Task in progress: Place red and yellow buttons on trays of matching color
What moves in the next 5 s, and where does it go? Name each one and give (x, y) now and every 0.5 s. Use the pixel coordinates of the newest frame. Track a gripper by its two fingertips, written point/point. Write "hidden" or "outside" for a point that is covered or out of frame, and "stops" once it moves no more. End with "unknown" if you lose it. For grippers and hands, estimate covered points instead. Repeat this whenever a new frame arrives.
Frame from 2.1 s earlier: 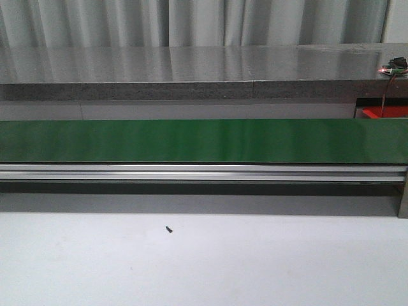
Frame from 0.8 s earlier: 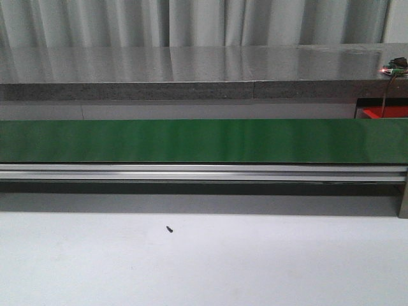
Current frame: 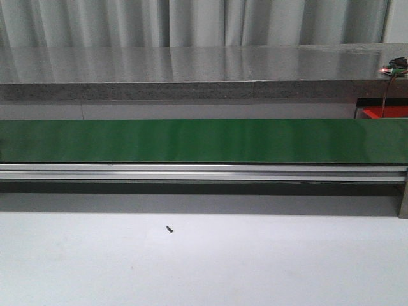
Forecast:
yellow push button: hidden hidden hidden (11, 119) (22, 119) (33, 119) (46, 119) (59, 119) (73, 119) (86, 119) (99, 119)

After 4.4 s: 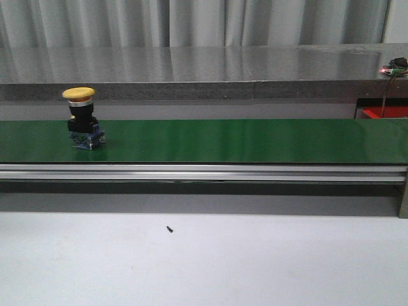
yellow push button: (84, 119) (97, 119) (110, 119) (123, 119) (136, 119) (149, 119) (162, 119) (175, 119) (184, 118) (226, 85) (283, 36)
red push button: hidden hidden hidden hidden hidden (1, 125) (9, 123) (16, 122) (26, 120) (37, 120) (49, 120)
robot's right gripper: outside outside outside outside outside (300, 3)/(353, 8) (193, 49)/(244, 54) (164, 95)/(212, 101) (172, 119)/(201, 121) (199, 93)/(223, 95) (335, 30)/(361, 32)

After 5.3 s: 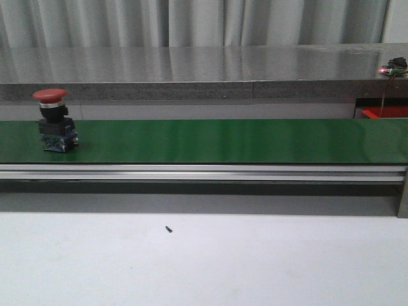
red push button: (55, 120) (69, 120) (81, 120) (94, 120) (107, 120) (120, 120) (134, 120) (147, 120) (162, 120) (176, 120) (208, 104)
robot's right gripper: outside outside outside outside outside outside (336, 50)/(389, 52) (222, 50)/(260, 45) (199, 110)/(227, 100) (184, 131)/(211, 120) (186, 127)/(203, 120)

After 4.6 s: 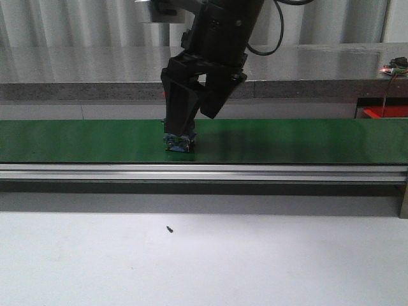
red push button: (179, 120) (215, 100) (250, 80) (351, 63) hidden hidden hidden hidden hidden hidden hidden
robot's right gripper: (182, 128)/(209, 117) (187, 126)/(201, 120) (225, 93)/(241, 90) (346, 59)/(365, 60) outside outside outside outside outside outside outside

